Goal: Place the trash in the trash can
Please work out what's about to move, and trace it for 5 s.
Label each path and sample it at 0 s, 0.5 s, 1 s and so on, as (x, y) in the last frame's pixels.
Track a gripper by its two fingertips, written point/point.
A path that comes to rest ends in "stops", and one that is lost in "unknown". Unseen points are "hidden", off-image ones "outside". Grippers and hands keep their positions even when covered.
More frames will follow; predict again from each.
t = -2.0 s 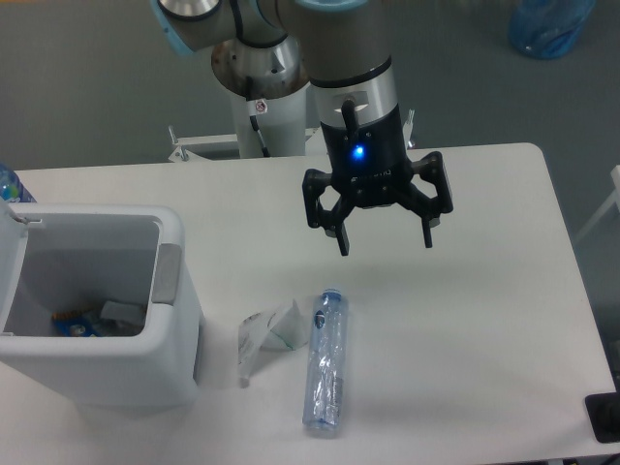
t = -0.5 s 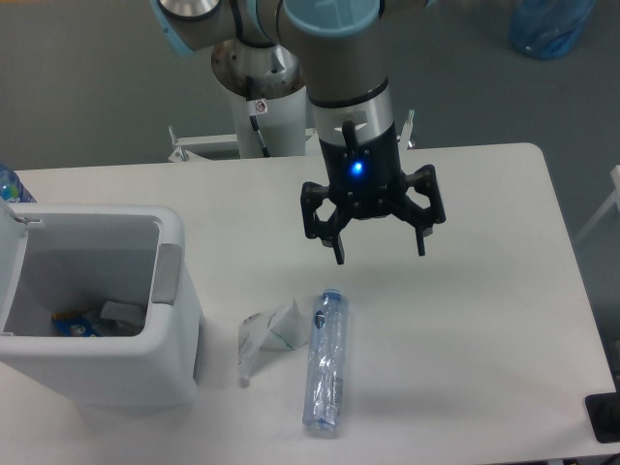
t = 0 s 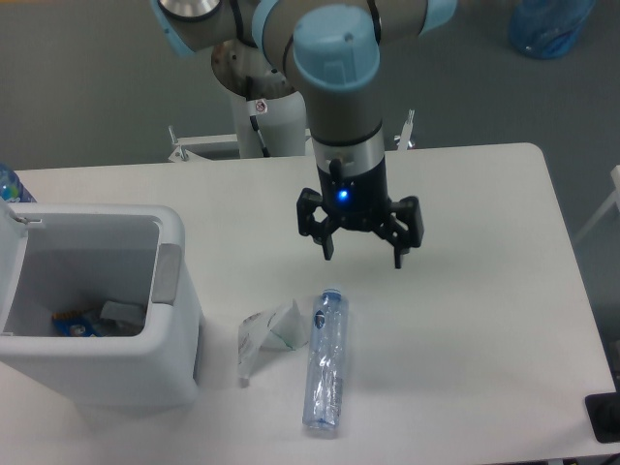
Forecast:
crumpled white plastic wrapper: (269, 337) (269, 337) (269, 337) (269, 337) (269, 337) (270, 343) (266, 346) (260, 348) (242, 344) (181, 316) (119, 288)
gripper: (397, 262)/(333, 255) (357, 281)/(304, 258) (338, 302)/(289, 277) (321, 321)/(274, 295) (309, 332)/(274, 313) (292, 324)/(290, 323) (293, 318)/(293, 318) (276, 302)/(276, 302) (266, 294)/(266, 294) (202, 215)/(202, 215) (105, 211)/(105, 211)

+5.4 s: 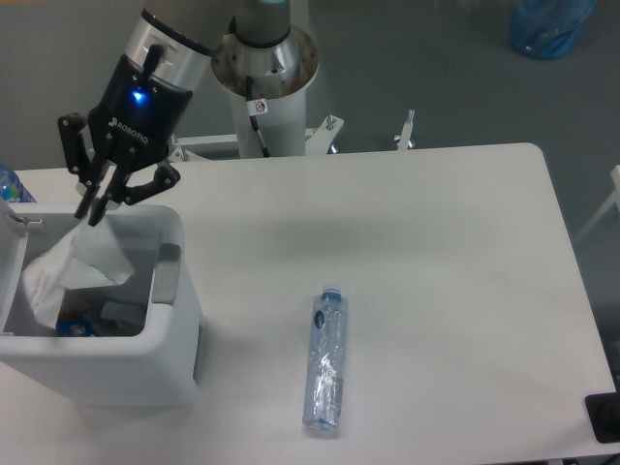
crumpled white plastic wrapper: (72, 266) (87, 282) (103, 298) (115, 310) stops
gripper: (111, 228)/(66, 204) (138, 232)/(64, 193) (262, 242)/(184, 222) (368, 312)/(295, 314) (393, 369)/(326, 364) (385, 390)/(325, 383) (360, 403)/(304, 394) (350, 404)/(294, 396) (345, 411)/(290, 404) (347, 414)/(293, 407) (348, 414)/(298, 407)

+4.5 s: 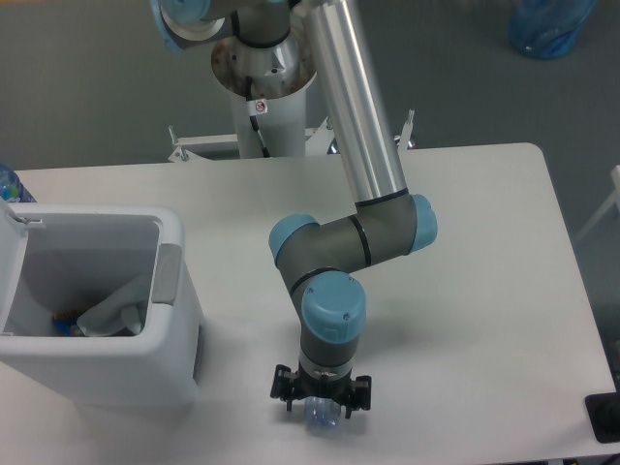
clear plastic bottle: (325, 361) (325, 361) (325, 362) (325, 362) (325, 362) (325, 361) (347, 373) (372, 386) (292, 362) (198, 334) (109, 313)
gripper: (347, 414)/(293, 407) (348, 414)/(298, 407) (343, 414)/(304, 409) (341, 415)/(305, 411) (342, 417)/(307, 412) (341, 418)/(308, 414) (360, 437)/(322, 434) (415, 449)/(364, 450) (376, 399)/(318, 400) (259, 371)/(197, 369) (125, 365)/(64, 356)

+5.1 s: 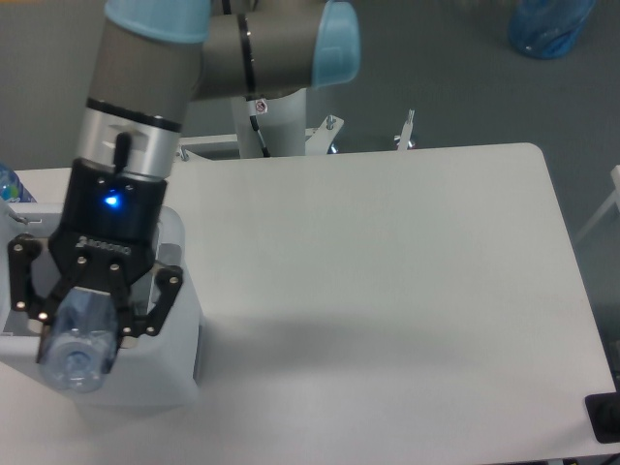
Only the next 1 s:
clear plastic bottle: (92, 312) (109, 309) (118, 317)
gripper: (104, 366)/(44, 356) (108, 357)/(12, 337) (167, 353)/(68, 340)

